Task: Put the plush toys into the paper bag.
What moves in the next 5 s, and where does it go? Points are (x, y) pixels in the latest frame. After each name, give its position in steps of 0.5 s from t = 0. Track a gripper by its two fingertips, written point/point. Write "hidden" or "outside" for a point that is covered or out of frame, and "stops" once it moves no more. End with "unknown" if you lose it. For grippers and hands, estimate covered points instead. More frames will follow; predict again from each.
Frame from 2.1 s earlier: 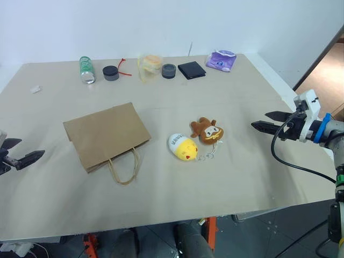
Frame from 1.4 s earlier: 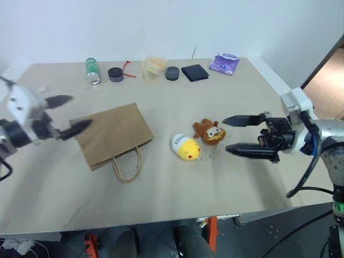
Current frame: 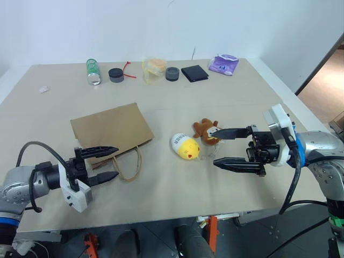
brown paper bag: (110, 137) (111, 137) (113, 137) (118, 137) (114, 139) (109, 128) (110, 129) (113, 133) stops
yellow and white plush toy: (184, 147) (184, 147) (184, 147) (181, 145) (168, 141) (167, 142) (172, 144) (180, 146) (177, 141) (168, 114) (118, 137)
left gripper: (119, 173)/(119, 149) (125, 172)/(128, 153) (135, 158)/(136, 155) (144, 133)/(144, 131) (137, 118)/(135, 114) (95, 67)/(92, 64) (100, 80)/(97, 78) (110, 103)/(107, 101) (109, 97)/(107, 94) (113, 98)/(110, 96) (116, 101)/(113, 99)
right gripper: (210, 134)/(213, 162) (209, 133)/(211, 161) (200, 134)/(200, 157) (158, 139)/(154, 144) (127, 137)/(125, 141) (132, 145)/(131, 147) (152, 134)/(146, 142) (177, 121)/(166, 135) (177, 134)/(172, 145) (167, 112)/(163, 117) (115, 135)/(111, 139)

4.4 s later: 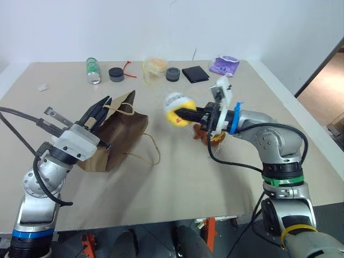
yellow and white plush toy: (180, 109) (122, 136) (115, 136) (112, 134) (109, 138) (107, 139) stops
brown monkey plush toy: (209, 132) (209, 132) (209, 132) (209, 132) (209, 130) (159, 115) (113, 128) (117, 133) (116, 133) (115, 131) (117, 127)
left gripper: (112, 98)/(109, 96) (116, 101)/(113, 99) (115, 99)/(112, 97) (113, 97)/(111, 95) (107, 94)/(105, 91) (105, 92)/(102, 91) (106, 96)/(103, 95) (105, 95)/(102, 94) (103, 93)/(100, 91) (100, 92)/(97, 90) (97, 91)/(95, 89)
right gripper: (178, 107)/(174, 111) (120, 134)/(117, 138) (154, 126)/(146, 133) (203, 116)/(189, 127) (210, 125)/(205, 134) (160, 112)/(155, 118) (111, 126)/(108, 132) (116, 114)/(110, 126) (152, 119)/(146, 141) (148, 134)/(148, 153) (146, 127)/(145, 131)

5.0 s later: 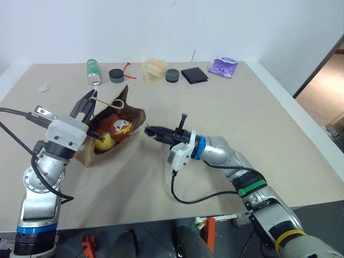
brown paper bag: (110, 129) (124, 128) (129, 130) (127, 130) (126, 129) (125, 129) (125, 128) (125, 128) (128, 128) (147, 136) (158, 157)
yellow and white plush toy: (104, 139) (117, 138) hidden hidden hidden hidden hidden hidden hidden hidden hidden
brown monkey plush toy: (117, 127) (128, 121) (136, 121) hidden hidden hidden hidden hidden hidden hidden (179, 157)
left gripper: (97, 91)/(95, 89) (106, 97)/(108, 98) (93, 95)/(117, 105) (87, 121)/(112, 133) (86, 135)/(108, 149) (90, 136)/(110, 151) (93, 138)/(112, 154) (99, 130)/(122, 142) (113, 133)/(116, 134) (126, 138)/(128, 139) (135, 154)/(137, 156)
right gripper: (146, 127)/(145, 131) (152, 115)/(151, 119) (158, 88)/(150, 116) (152, 114)/(145, 132) (134, 131)/(132, 135) (130, 132)/(129, 135) (126, 132)/(125, 135) (123, 129)/(121, 132) (135, 122)/(129, 131) (216, 97)/(222, 119) (219, 109)/(230, 138)

